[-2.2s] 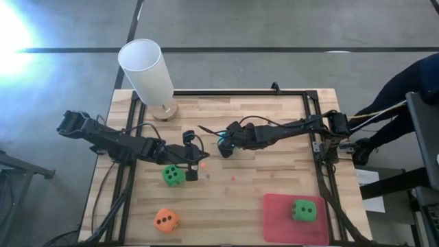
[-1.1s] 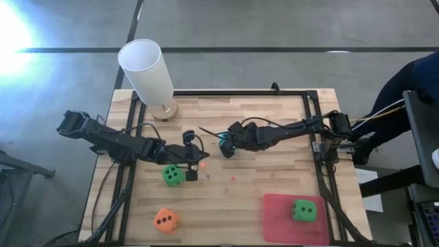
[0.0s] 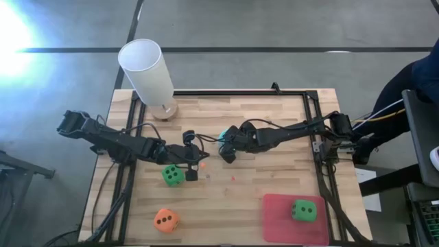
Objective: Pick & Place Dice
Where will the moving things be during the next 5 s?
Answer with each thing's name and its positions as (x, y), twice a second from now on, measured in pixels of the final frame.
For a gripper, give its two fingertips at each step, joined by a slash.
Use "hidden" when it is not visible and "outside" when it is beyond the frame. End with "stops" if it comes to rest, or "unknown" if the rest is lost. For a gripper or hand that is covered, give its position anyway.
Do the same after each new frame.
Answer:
teal foam die: (229, 139) (229, 139) (229, 139) (229, 140) (230, 140) (230, 140) (231, 140) (232, 142) (238, 146) (248, 155) (257, 169)
robot's right gripper: (224, 146)/(235, 133) (225, 146)/(236, 133) (225, 146)/(235, 133) (226, 146)/(236, 134) (226, 147)/(237, 135) (227, 145)/(237, 136) (229, 146)/(238, 136) (230, 149)/(239, 139) (236, 153)/(244, 142) (248, 163)/(254, 150) (260, 178)/(264, 163)

